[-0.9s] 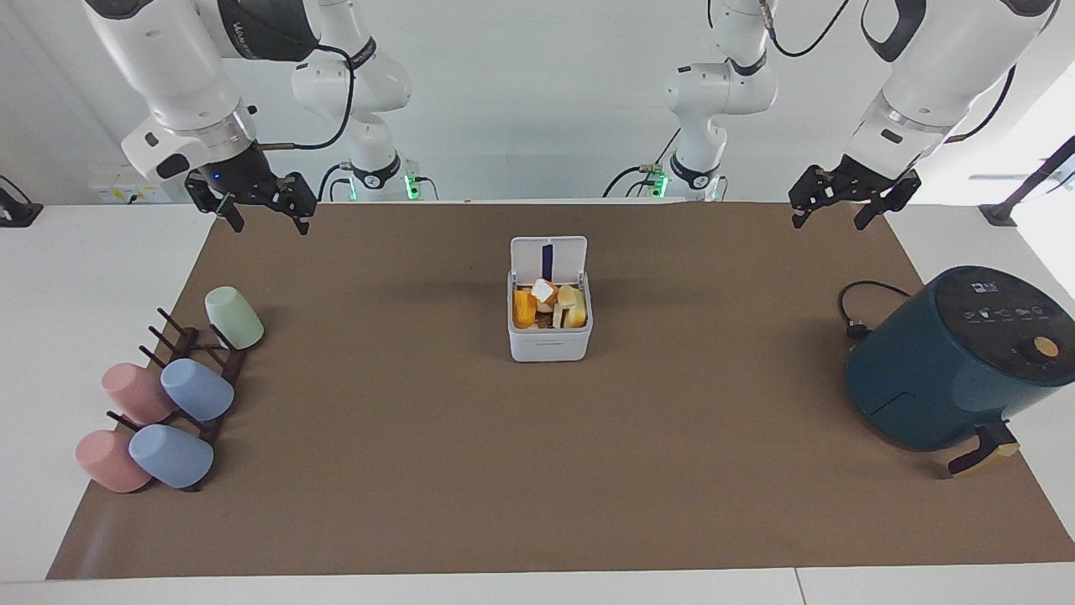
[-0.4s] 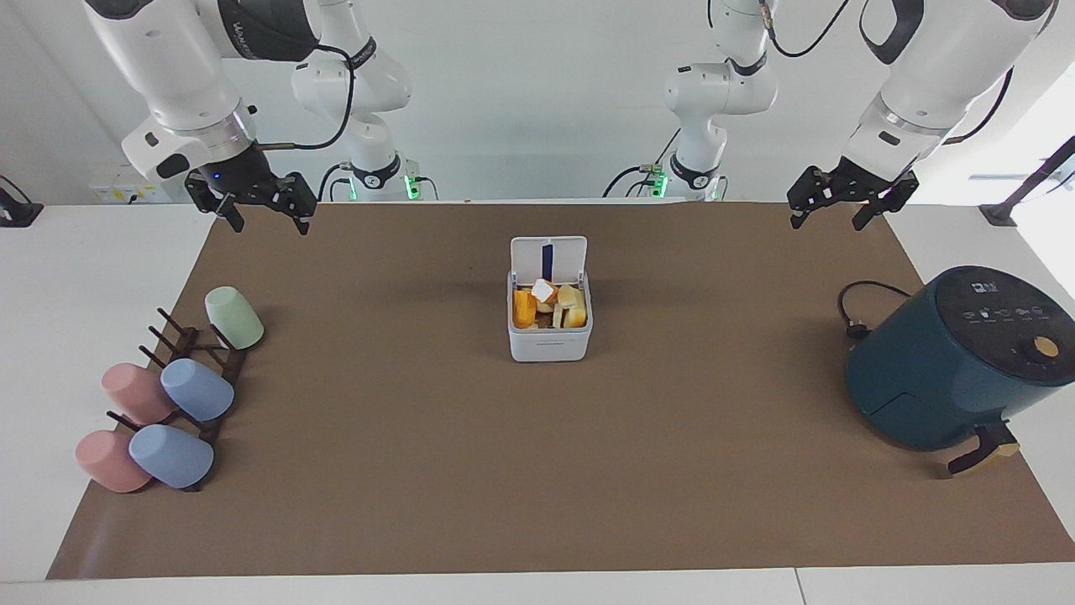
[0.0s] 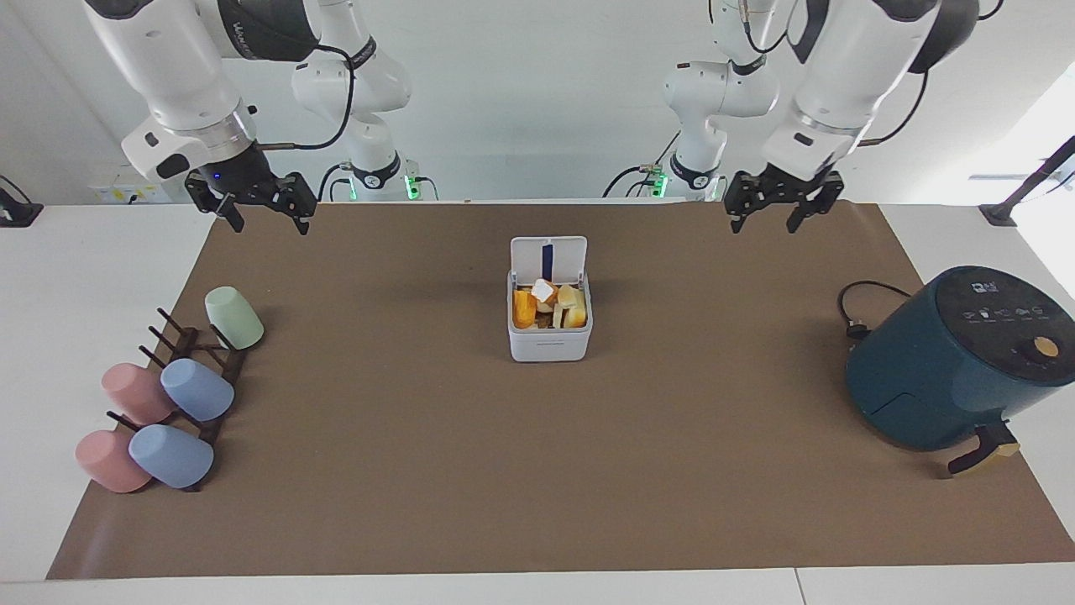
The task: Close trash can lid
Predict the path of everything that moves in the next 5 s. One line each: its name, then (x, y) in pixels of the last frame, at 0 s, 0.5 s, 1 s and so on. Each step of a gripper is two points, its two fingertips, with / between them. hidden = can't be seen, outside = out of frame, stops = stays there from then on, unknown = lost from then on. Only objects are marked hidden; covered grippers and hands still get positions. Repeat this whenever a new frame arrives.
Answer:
white trash can lid: (548, 261) (548, 261) (548, 261) (548, 261) (549, 266) (549, 275) (549, 287) (549, 292) stops
right gripper: (736, 232)/(791, 234) (632, 226)/(639, 226) (582, 229)/(586, 229) (565, 235)/(568, 235) (558, 249)/(561, 249) (558, 271)/(563, 271) (559, 297)/(563, 297) (561, 307)/(564, 307) (557, 315)/(561, 315) stops

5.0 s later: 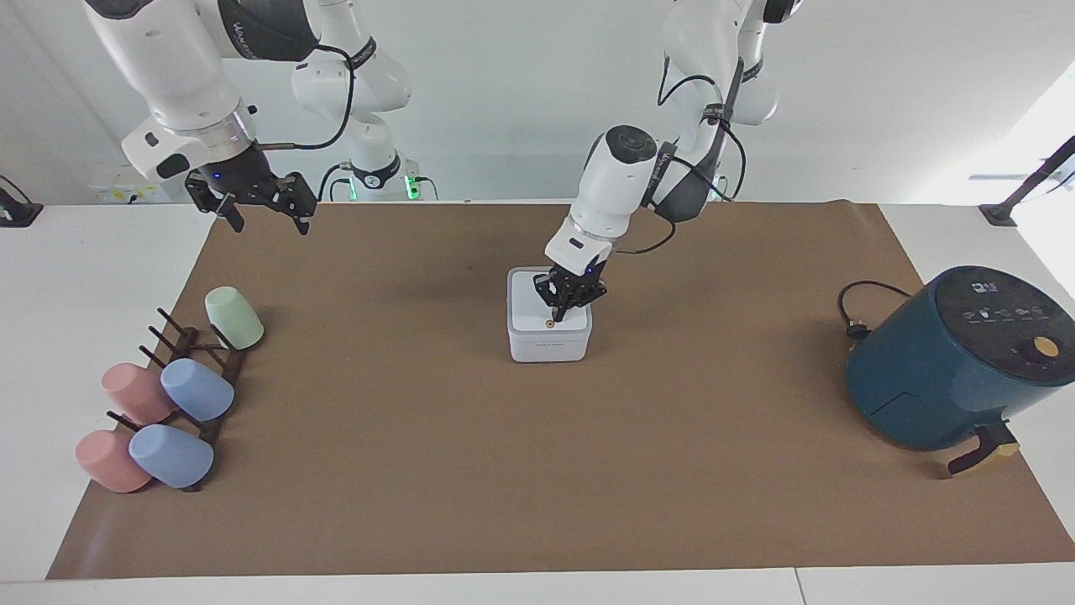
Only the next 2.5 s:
right gripper: (556, 321)/(559, 321) (625, 307)/(630, 307) (739, 258)/(769, 261) (820, 208)/(879, 208) (812, 210)/(873, 210) (805, 203)/(867, 207)

